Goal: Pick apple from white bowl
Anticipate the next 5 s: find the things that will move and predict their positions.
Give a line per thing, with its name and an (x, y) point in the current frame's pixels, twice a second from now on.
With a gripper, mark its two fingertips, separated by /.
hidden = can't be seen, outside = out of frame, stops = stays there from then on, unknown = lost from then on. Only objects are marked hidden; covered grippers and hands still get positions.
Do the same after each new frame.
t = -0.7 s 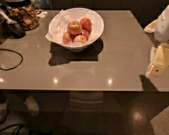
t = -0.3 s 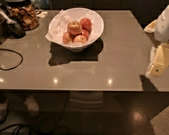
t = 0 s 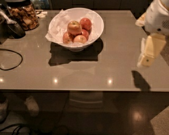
gripper with yellow fingers: (142, 66)/(137, 24) (134, 58)/(128, 16) (121, 52)/(116, 13) (110, 47)/(106, 12) (105, 46)/(103, 11) (91, 38)/(92, 8) (90, 37)/(92, 7) (83, 34)/(86, 6) (76, 30)/(80, 5) (74, 31)/(79, 7) (72, 32)/(78, 9)

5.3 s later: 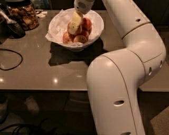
red-yellow apple: (74, 28) (74, 28) (74, 28) (74, 28) (74, 28) (74, 28) (74, 28) (74, 28) (73, 26) (74, 20) (73, 15)
gripper with yellow fingers: (71, 33)/(77, 10) (70, 34)/(76, 11) (69, 35)/(74, 12) (71, 37)/(76, 14) (72, 38)/(77, 15) (72, 38)/(77, 17) (73, 37)/(76, 20) (74, 36)/(76, 22) (74, 33)/(76, 21) (74, 28)/(76, 16) (75, 23)/(76, 10)

